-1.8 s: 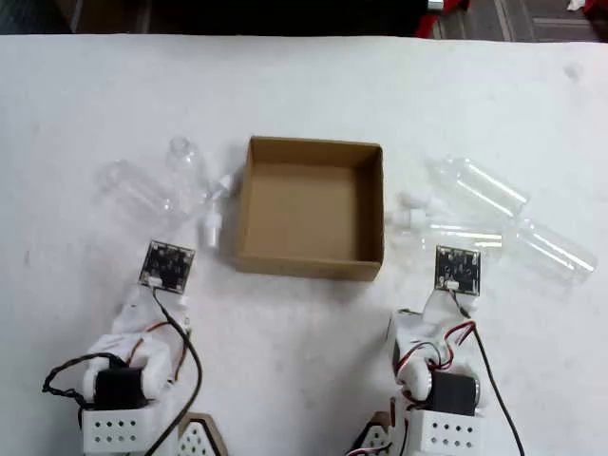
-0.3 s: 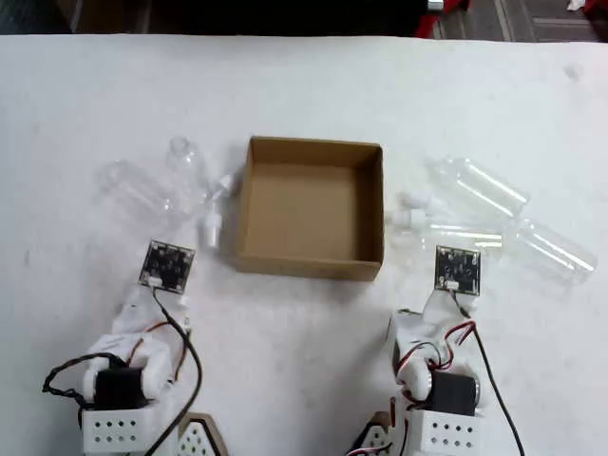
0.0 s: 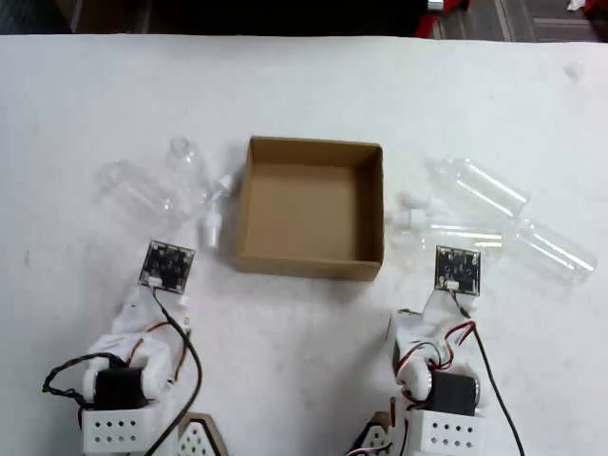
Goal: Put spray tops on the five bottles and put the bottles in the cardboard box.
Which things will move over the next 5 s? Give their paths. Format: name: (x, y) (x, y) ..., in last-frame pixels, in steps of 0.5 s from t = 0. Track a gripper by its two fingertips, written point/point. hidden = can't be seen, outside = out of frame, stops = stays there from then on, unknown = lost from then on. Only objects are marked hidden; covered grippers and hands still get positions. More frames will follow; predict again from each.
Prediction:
left gripper: (158, 290)/(165, 292) (158, 290)/(165, 292) (158, 290)/(165, 292) (158, 290)/(165, 292) (158, 290)/(165, 292) (158, 290)/(165, 292) (158, 290)/(165, 292) (158, 290)/(165, 292) (158, 290)/(165, 292) (131, 259)/(139, 260) (105, 228)/(112, 229)
right gripper: (428, 303)/(439, 305) (426, 303)/(437, 305) (425, 303)/(435, 305) (425, 303)/(435, 305) (418, 289)/(429, 290) (387, 218)/(396, 214) (385, 219)/(417, 215) (428, 210)/(443, 212) (435, 211)/(448, 213) stops

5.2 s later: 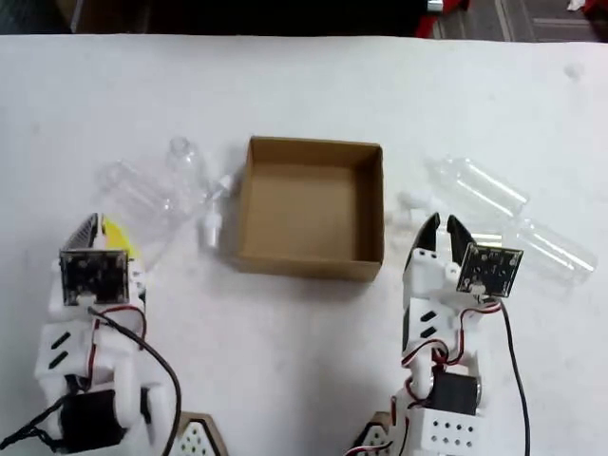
clear plastic bottle: (188, 174) (188, 174) (188, 174) (188, 174) (187, 175) (185, 175) (192, 174) (229, 163) (265, 152) (274, 150) (269, 156)
left gripper: (97, 213)/(104, 215) (109, 178)/(119, 182) (143, 155)/(168, 164) (160, 143)/(196, 149) (163, 144)/(195, 148) (167, 145)/(194, 147) (177, 145)/(201, 145) (219, 138)/(241, 141) (261, 130)/(281, 136) (269, 129)/(289, 137) (259, 136)/(280, 145)

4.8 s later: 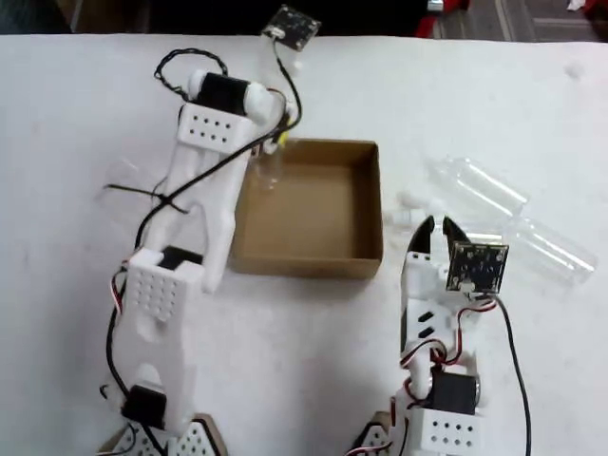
clear plastic bottle: (140, 193) (140, 193) (140, 193) (140, 193) (140, 193) (140, 193) (140, 193) (140, 193) (129, 206) (112, 229) (108, 234)
left gripper: (262, 137)/(281, 145) (255, 135)/(279, 143) (251, 133)/(278, 142) (243, 120)/(274, 130) (200, 116)/(232, 129) (58, 147)/(84, 167) (85, 157)/(109, 177) (107, 169)/(129, 188) (94, 173)/(113, 195) (66, 169)/(82, 195) (115, 179)/(124, 210)

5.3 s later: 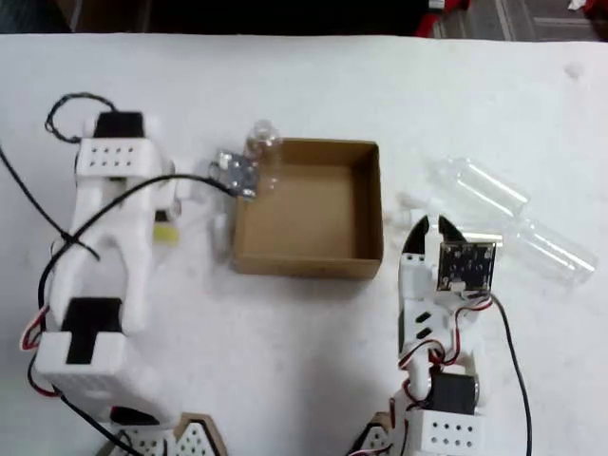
clear plastic bottle: hidden hidden hidden hidden hidden (97, 194) (183, 163) (236, 158) (264, 166) (278, 171) (276, 187)
left gripper: (162, 205)/(167, 241) (162, 216)/(164, 253) (163, 217)/(167, 252) (164, 215)/(169, 248) (164, 216)/(168, 240) (153, 189)/(159, 212) (210, 175)/(224, 194) (250, 155)/(269, 170) (274, 132)/(296, 142) (281, 121)/(303, 126) (271, 158)/(291, 165)

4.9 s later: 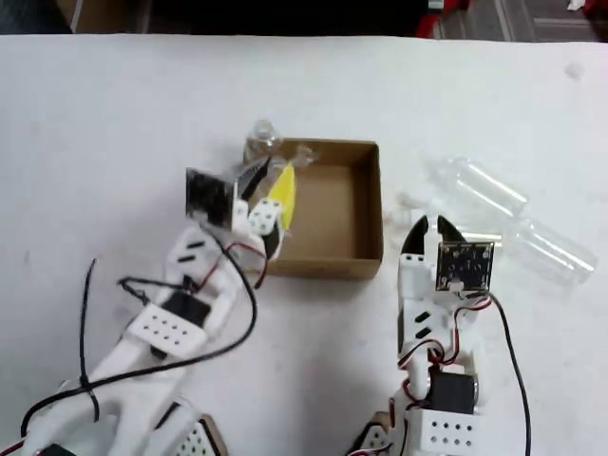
clear plastic bottle: (275, 186) (276, 196) (273, 208) (276, 215) (284, 220) (283, 216) (278, 221) (276, 226) stops
left gripper: (271, 157)/(291, 163) (271, 169)/(290, 175) (269, 183)/(289, 189) (271, 191)/(294, 199) (272, 192)/(306, 203) (252, 185)/(292, 194) (206, 184)/(233, 186) (141, 180)/(148, 181) (141, 201)/(147, 201) (151, 203)/(157, 203) (161, 202)/(167, 202)
right gripper: (426, 215)/(440, 215) (426, 215)/(440, 215) (426, 215)/(440, 215) (426, 215)/(440, 215) (426, 215)/(440, 215) (426, 215)/(440, 215) (426, 215)/(440, 215) (430, 213)/(444, 214) (441, 211)/(454, 212) (461, 212)/(492, 219) (455, 211)/(467, 215)

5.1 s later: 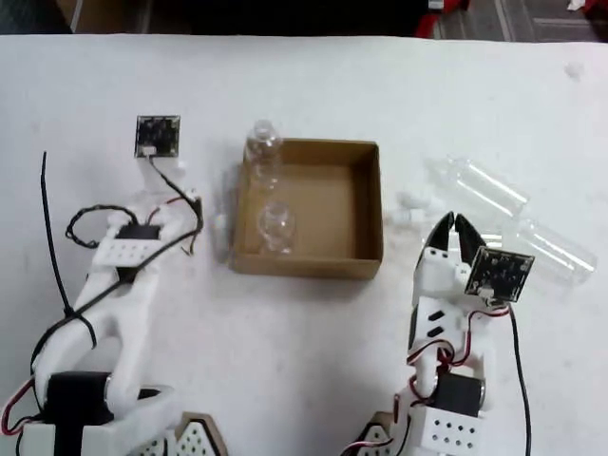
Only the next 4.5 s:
clear plastic bottle: (483, 187) (483, 187) (483, 187) (483, 187) (483, 187) (483, 187) (483, 187) (482, 175) (479, 151) (469, 111)
left gripper: (162, 201)/(169, 202) (162, 201)/(169, 202) (167, 202)/(174, 203) (174, 203)/(180, 204) (179, 203)/(185, 205) stops
right gripper: (452, 211)/(459, 213) (451, 188)/(458, 189) (449, 180)/(460, 174) (447, 175)/(462, 161) (446, 171)/(463, 152) (446, 174)/(462, 155) (446, 176)/(460, 157) (445, 163)/(459, 146) (447, 132)/(463, 118) (464, 67)/(486, 64)

